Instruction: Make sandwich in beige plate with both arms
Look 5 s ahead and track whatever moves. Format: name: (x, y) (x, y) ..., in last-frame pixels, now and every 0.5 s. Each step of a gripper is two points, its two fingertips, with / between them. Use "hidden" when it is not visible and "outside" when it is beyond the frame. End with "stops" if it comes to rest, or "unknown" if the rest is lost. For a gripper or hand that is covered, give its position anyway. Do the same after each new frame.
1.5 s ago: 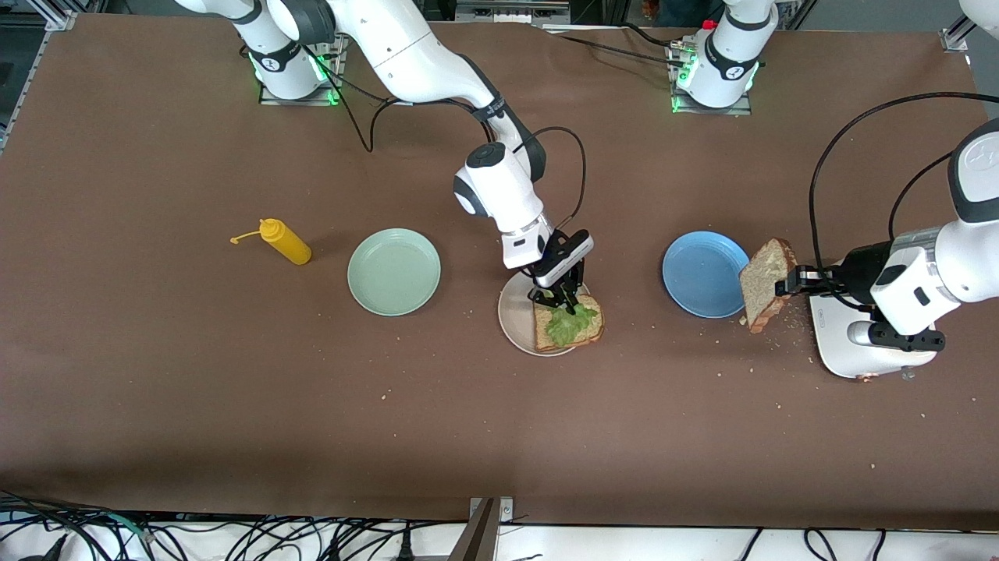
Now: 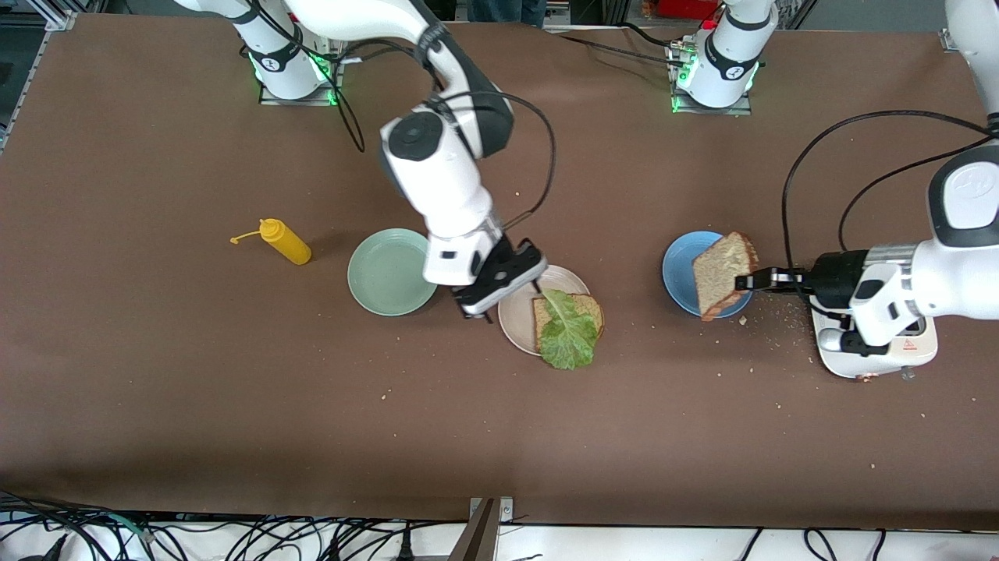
slice of toasted bread: (721, 274) (640, 276) (570, 295) (547, 307) (554, 306) stops
robot's left gripper: (734, 282)/(737, 283) (644, 278)/(646, 278) (567, 316)/(568, 316) (561, 319)/(563, 319) (566, 316)/(576, 321) (592, 320)/(612, 337) (623, 308)/(652, 335) (701, 283)/(752, 306) (768, 225)/(837, 240) (792, 220)/(860, 229) (807, 205)/(874, 213)
robot's right gripper: (487, 319)/(531, 291) (353, 297)/(406, 275) (234, 260)/(291, 245) (233, 257)/(290, 241) (207, 258)/(265, 246) (184, 267)/(240, 258) (146, 271)/(205, 261) (136, 266)/(192, 257) (141, 256)/(197, 247) (125, 251)/(183, 243) (121, 268)/(181, 260)

